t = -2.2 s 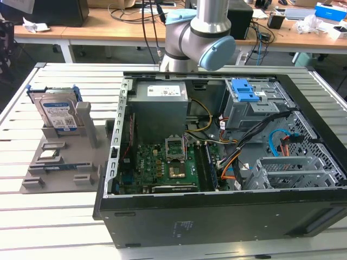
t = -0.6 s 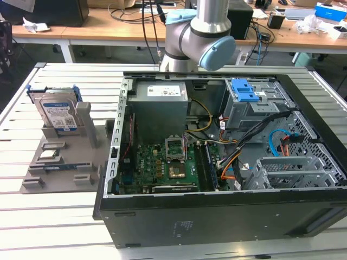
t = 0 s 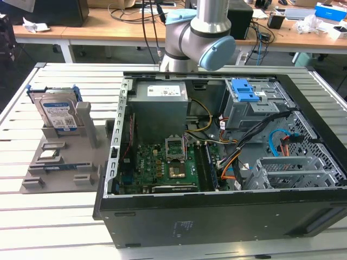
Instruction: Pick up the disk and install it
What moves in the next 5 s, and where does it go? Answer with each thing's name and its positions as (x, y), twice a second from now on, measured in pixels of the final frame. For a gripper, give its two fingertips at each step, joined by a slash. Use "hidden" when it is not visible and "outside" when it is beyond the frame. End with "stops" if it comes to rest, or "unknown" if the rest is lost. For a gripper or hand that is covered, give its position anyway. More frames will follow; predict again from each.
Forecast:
black two-finger gripper: (2, 69)/(12, 60) (5, 69)/(17, 56) (9, 70)/(21, 55) (12, 73)/(24, 56) (16, 76)/(28, 61) (21, 78)/(32, 66) (25, 83)/(35, 71) (29, 88)/(38, 76) (32, 92)/(41, 80) (35, 94)/(44, 82) (38, 97)/(47, 85)

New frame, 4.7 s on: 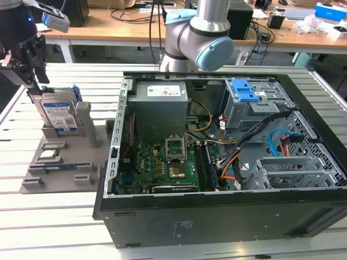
black two-finger gripper: (36, 95)/(46, 83) (39, 97)/(48, 86) (42, 100)/(50, 90) (46, 104)/(53, 94) (49, 107)/(55, 97) stops

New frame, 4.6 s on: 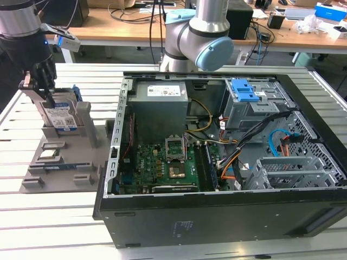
hard disk in blue caddy: (60, 110) (59, 109) (58, 107) (58, 105) (57, 104) (56, 102) (55, 100) (54, 97) (52, 92) (51, 89) (50, 86)
black two-finger gripper: (50, 107)/(54, 100) (49, 105)/(53, 98) (48, 104)/(52, 96) (47, 102)/(51, 94) (46, 100)/(51, 92) (45, 98)/(50, 90) (44, 95)/(49, 88) (42, 92)/(47, 85) (40, 88)/(45, 80) (39, 84)/(44, 76) (37, 80)/(42, 73)

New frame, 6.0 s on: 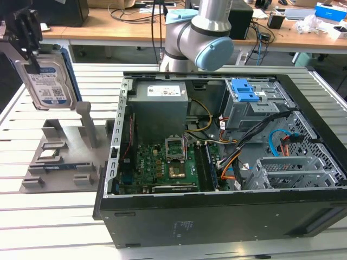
hard disk in blue caddy: (48, 80) (47, 77) (46, 75) (45, 73) (44, 71) (44, 69) (43, 66) (41, 63) (41, 61) (40, 59) (39, 57)
black two-finger gripper: (34, 73)/(38, 66) (32, 70)/(37, 62) (31, 67)/(36, 60) (30, 66)/(35, 58) (29, 63)/(34, 56) (28, 61)/(33, 53) (26, 57)/(32, 49) (25, 54)/(31, 47) (24, 51)/(30, 44) (23, 49)/(28, 42) (22, 46)/(27, 39)

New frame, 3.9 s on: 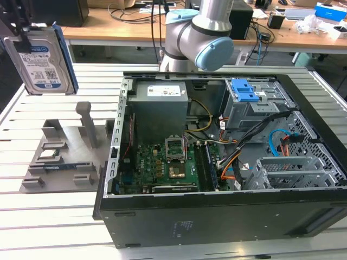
hard disk in blue caddy: (41, 62) (40, 59) (39, 57) (38, 55) (37, 52) (36, 49) (35, 46) (34, 43) (33, 40) (32, 38) (31, 35)
black two-finger gripper: (24, 52)/(30, 44) (23, 49)/(29, 42) (22, 47)/(27, 40) (21, 44)/(26, 37) (19, 41)/(25, 34) (18, 37)/(23, 30) (16, 34)/(22, 27) (14, 30)/(20, 23) (13, 27)/(19, 20) (12, 25)/(18, 18) (11, 22)/(17, 15)

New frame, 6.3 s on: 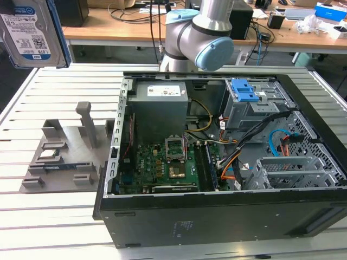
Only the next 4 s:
hard disk in blue caddy: (29, 29) (28, 26) (27, 23) (26, 22) (30, 22) (40, 22) (50, 22) (61, 22) (72, 22)
black two-finger gripper: (7, 13)/(13, 6) (5, 10)/(11, 4) (4, 6)/(10, 1) (3, 5)/(9, 0) (7, 5)/(13, 0) (18, 5)/(23, 0) (30, 5)/(35, 0) (43, 6)/(47, 0) (56, 6)/(60, 0)

